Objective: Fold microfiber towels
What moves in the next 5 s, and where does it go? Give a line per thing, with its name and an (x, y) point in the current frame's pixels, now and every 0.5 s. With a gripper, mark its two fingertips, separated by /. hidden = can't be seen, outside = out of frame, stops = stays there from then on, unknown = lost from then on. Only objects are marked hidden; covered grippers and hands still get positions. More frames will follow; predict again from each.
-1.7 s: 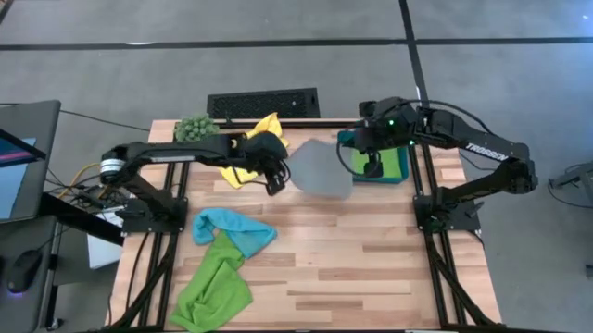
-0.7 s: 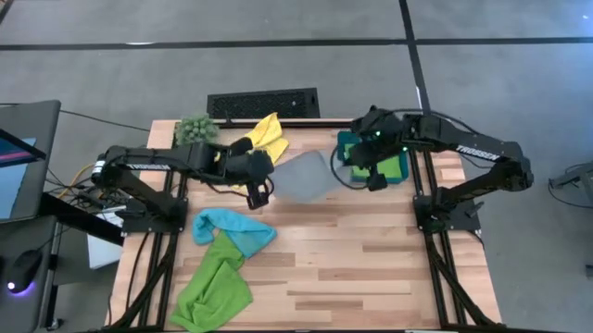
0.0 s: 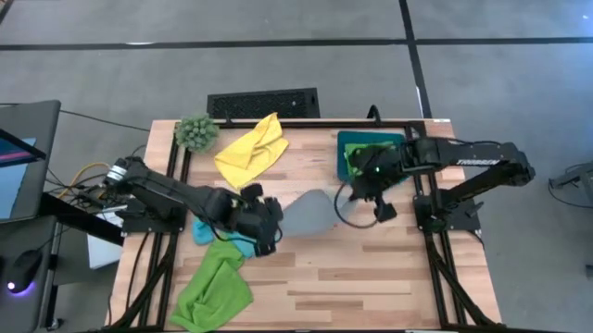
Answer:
gray microfiber towel: (313, 213) (315, 238) (323, 254) (325, 264) (325, 268) (325, 264) (325, 260) (325, 255) stops
robot's left gripper: (277, 221)/(277, 221) (276, 257)/(276, 257) (286, 283)/(286, 283) (285, 304)/(285, 304) (284, 305)/(284, 305) (286, 282)/(286, 282) (286, 261)/(286, 261) (286, 250)/(286, 250) (280, 246)/(280, 246) (284, 246)/(284, 246) (289, 244)/(289, 248)
robot's right gripper: (350, 201)/(350, 201) (354, 239)/(354, 239) (364, 267)/(364, 267) (369, 283)/(369, 283) (368, 294)/(368, 294) (364, 266)/(364, 266) (364, 246)/(364, 246) (363, 235)/(363, 235) (359, 229)/(359, 229) (361, 234)/(360, 233) (363, 238)/(363, 231)

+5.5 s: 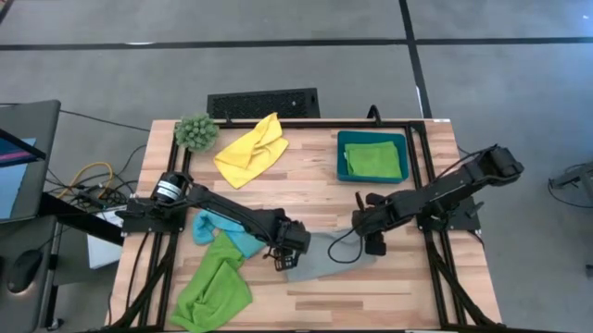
robot's left gripper: (285, 239)/(286, 248) (279, 237)/(282, 247) (276, 250)/(279, 260) (275, 250)/(278, 261) (275, 251)/(278, 261) (276, 252)/(280, 262) (277, 255)/(280, 265) (277, 256)/(280, 266) (278, 256)/(282, 266) (290, 257)/(293, 268) (290, 257)/(294, 267)
robot's right gripper: (365, 237)/(365, 224) (374, 258)/(370, 245) (374, 271)/(369, 258) (368, 269)/(365, 257) (367, 266)/(366, 256) (368, 261)/(368, 260) (370, 252)/(370, 251) (365, 240)/(365, 240) (361, 236)/(361, 235) (364, 230)/(363, 230) (359, 229)/(359, 228)

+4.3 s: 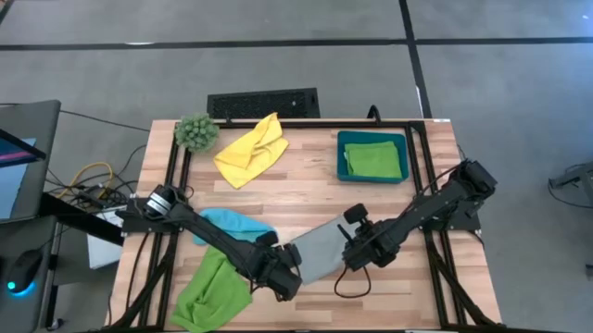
gray microfiber towel: (319, 251) (317, 255) (316, 259) (313, 263) (311, 265) (310, 268) (308, 271) (306, 273) stops
robot's left gripper: (286, 259)/(290, 269) (290, 257)/(294, 267) (291, 255)/(295, 266) (290, 258)/(294, 268) (287, 263)/(292, 273) (274, 265)/(279, 275) (271, 270)/(276, 280) stops
robot's right gripper: (363, 230)/(363, 230) (362, 229)/(362, 229) (351, 234)/(350, 234) (337, 253)/(337, 253) (330, 259)/(329, 259) (317, 262)/(316, 261) (310, 269)/(309, 269) (301, 276)/(301, 276) (302, 277)/(299, 276) (299, 278)/(290, 274) (304, 272)/(295, 261)

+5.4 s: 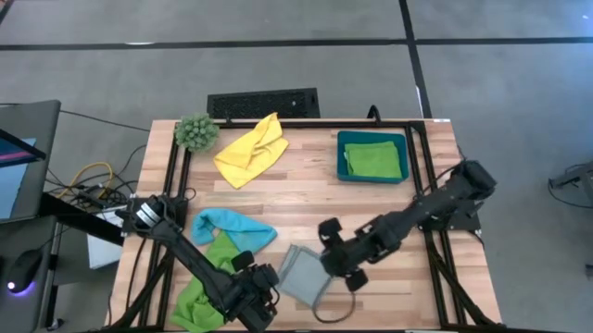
gray microfiber towel: (305, 276) (305, 276) (305, 276) (303, 275) (302, 275) (300, 271) (297, 264) (294, 257) stops
robot's left gripper: (265, 276)/(270, 286) (264, 279)/(268, 290) (263, 280)/(266, 291) (263, 280)/(266, 291) (263, 280)/(266, 291) (265, 279)/(268, 290) (276, 277)/(277, 288) (283, 275)/(283, 285) (287, 269)/(288, 278) (291, 271)/(291, 280) (293, 262)/(293, 270)
robot's right gripper: (329, 266)/(323, 253) (332, 286)/(324, 275) (333, 287)/(326, 279) (325, 278)/(318, 271) (322, 275)/(319, 272) (320, 274)/(320, 274) (316, 264)/(316, 264) (309, 254)/(309, 254) (307, 250)/(307, 250) stops

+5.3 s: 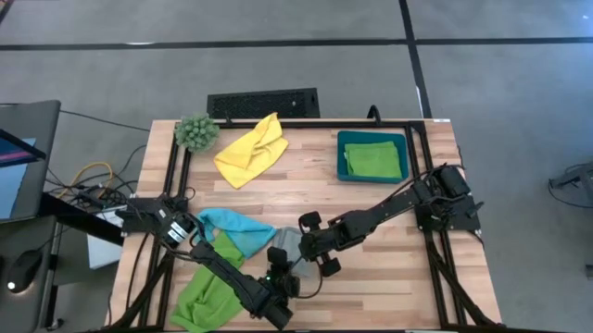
gray microfiber towel: (294, 253) (291, 249) (290, 234) (303, 197) (335, 153) (360, 136) (368, 135) (366, 132) (360, 134) (360, 140) (363, 150)
robot's left gripper: (291, 261)/(291, 263) (278, 255)/(278, 255) (275, 243)/(275, 243) (290, 201)/(290, 201) (323, 151)/(323, 151) (348, 135)/(348, 135) (351, 135)/(351, 135) (350, 131)/(350, 131) (344, 133)/(344, 133) (351, 148)/(351, 148) (351, 157)/(351, 157)
robot's right gripper: (307, 248)/(307, 248) (307, 245)/(307, 244) (308, 229)/(308, 228) (326, 186)/(326, 186) (362, 148)/(362, 147) (384, 125)/(384, 125) (386, 128)/(386, 128) (383, 121)/(383, 121) (373, 127)/(373, 127) (379, 137)/(379, 137) (380, 140)/(382, 136)

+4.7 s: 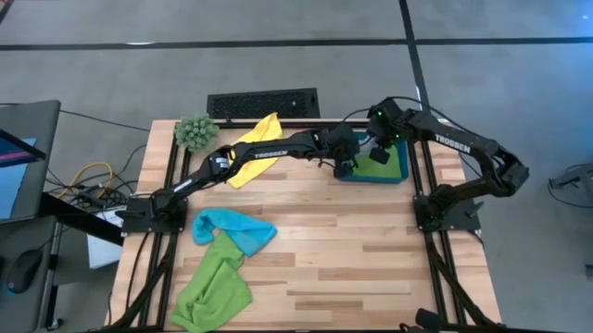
gray microfiber towel: (361, 143) (364, 154) (366, 156) (368, 148) (368, 150) (368, 154) (368, 158) (367, 162) (364, 162) stops
robot's left gripper: (351, 153)/(351, 153) (352, 158)/(352, 158) (354, 159)/(354, 159) (353, 144)/(353, 144) (357, 151)/(357, 152) (357, 150)/(360, 155) (358, 160)/(362, 168) (360, 151)/(364, 160) (342, 138)/(347, 147) (329, 129)/(335, 138) (305, 134)/(312, 142)
robot's right gripper: (379, 139)/(380, 137) (380, 141)/(384, 134) (380, 146)/(385, 134) (380, 158)/(382, 148) (381, 158)/(383, 149) (384, 162)/(386, 153) (385, 162)/(387, 153) (382, 160)/(384, 151) (367, 158)/(369, 152) (364, 165)/(365, 159) (367, 145)/(369, 139)

